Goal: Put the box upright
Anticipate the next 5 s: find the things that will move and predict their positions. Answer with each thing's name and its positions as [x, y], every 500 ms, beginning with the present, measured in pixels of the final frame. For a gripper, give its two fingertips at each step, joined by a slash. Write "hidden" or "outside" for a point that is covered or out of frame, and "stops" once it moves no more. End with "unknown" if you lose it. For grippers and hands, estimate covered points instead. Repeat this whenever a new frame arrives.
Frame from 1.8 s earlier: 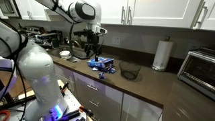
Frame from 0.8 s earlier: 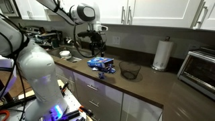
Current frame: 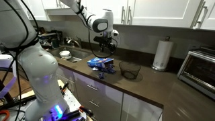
blue snack box: [100, 63] [100, 63] [100, 63] [99, 62] [98, 62] [98, 62] [98, 62] [96, 61] [94, 61] stops
gripper: [111, 55]/[103, 52] [110, 58]/[102, 55] [109, 63]/[101, 60] [109, 62]/[101, 59] [107, 59]/[99, 56] [107, 60]/[99, 57] [107, 63]/[99, 59] [104, 62]/[99, 59] [100, 60]/[99, 59] [100, 60]/[99, 59] [102, 62]/[97, 59]

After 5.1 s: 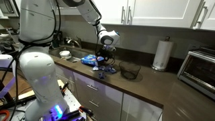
blue snack box: [93, 61] [93, 61] [93, 61] [92, 60] [91, 60] [91, 59] [91, 58] [90, 58] stops
gripper: [102, 63]/[97, 59] [102, 63]/[95, 59] [100, 62]/[94, 57] [99, 62]/[94, 57] [96, 60]/[94, 58] [93, 58]/[92, 58] [95, 55]/[95, 55] [96, 56]/[96, 56] [94, 55]/[94, 55] [94, 51]/[94, 51] [93, 50]/[93, 50]

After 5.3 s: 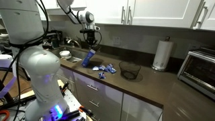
blue snack box: [89, 57] [91, 57] [93, 55] [95, 54] stops
gripper: [92, 49]/[92, 49] [93, 48]/[93, 48] [92, 47]/[92, 47] [91, 46]/[91, 46] [92, 47]/[92, 47] [91, 47]/[91, 47] [90, 50]/[88, 51] [91, 49]/[86, 50] [92, 47]/[86, 49] [92, 44]/[87, 46] [93, 40]/[88, 41]

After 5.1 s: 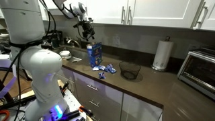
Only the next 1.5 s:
gripper: [94, 39]/[88, 41] [96, 39]/[91, 41] [99, 38]/[93, 40] [101, 41]/[95, 43]

